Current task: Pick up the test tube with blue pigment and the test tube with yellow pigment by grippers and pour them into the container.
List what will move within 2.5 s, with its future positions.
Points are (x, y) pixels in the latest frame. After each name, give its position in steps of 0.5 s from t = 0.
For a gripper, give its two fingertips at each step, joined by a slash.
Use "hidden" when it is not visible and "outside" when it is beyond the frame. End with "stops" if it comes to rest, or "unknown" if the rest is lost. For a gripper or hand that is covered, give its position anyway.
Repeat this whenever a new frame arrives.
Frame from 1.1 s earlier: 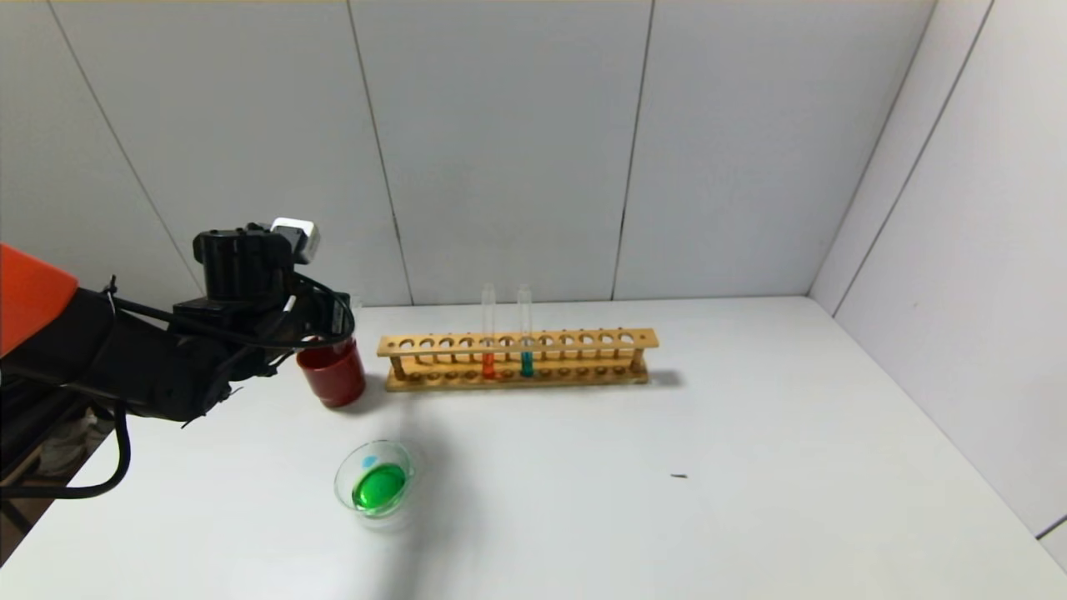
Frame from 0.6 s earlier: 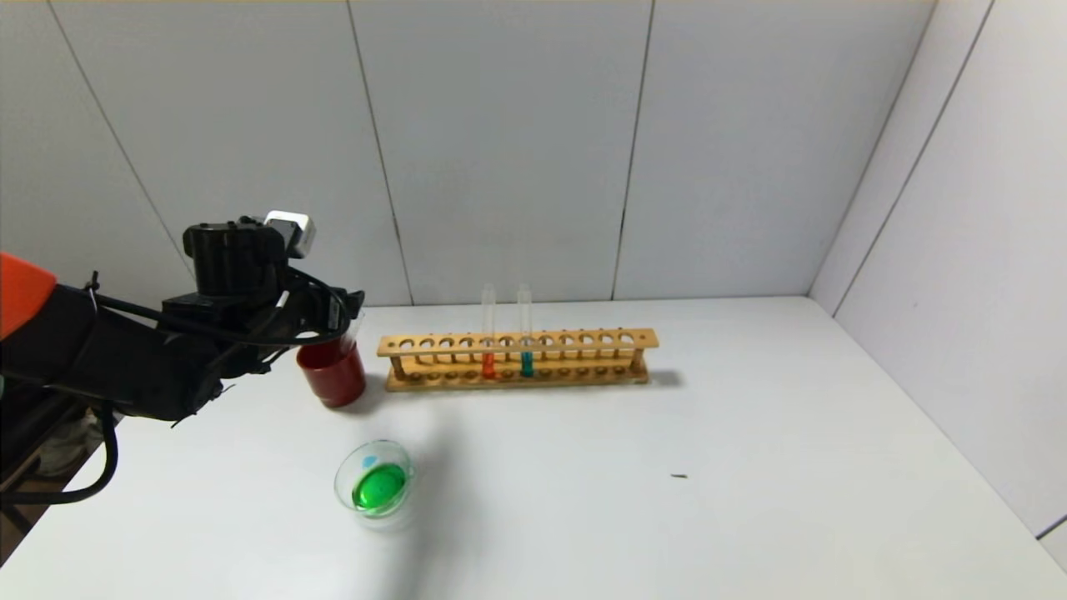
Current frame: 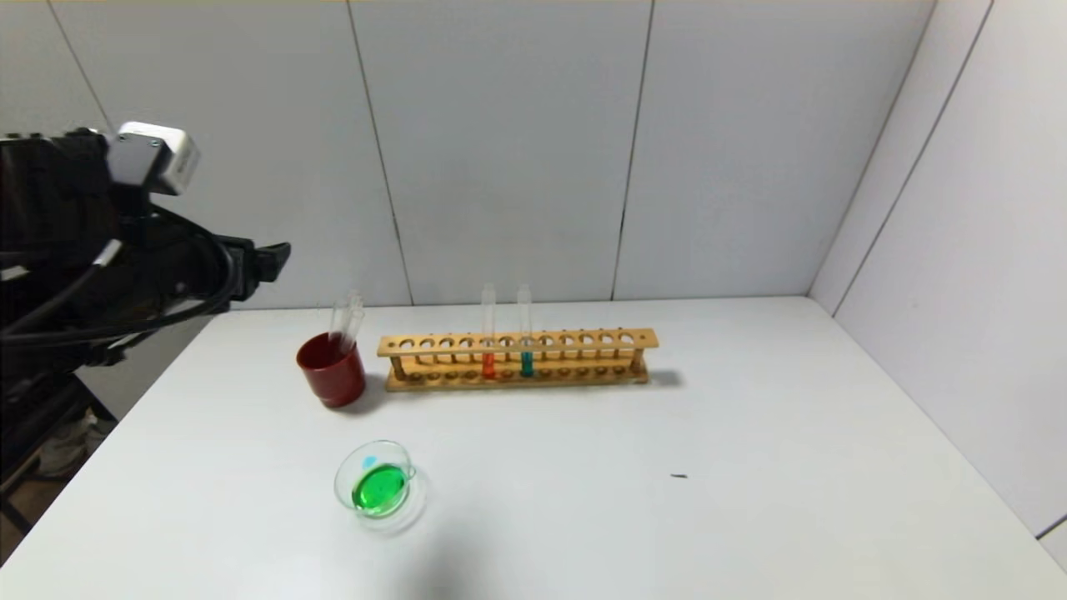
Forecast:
robot's left gripper: (164, 237)/(270, 251) outside/(35, 380) outside outside outside outside

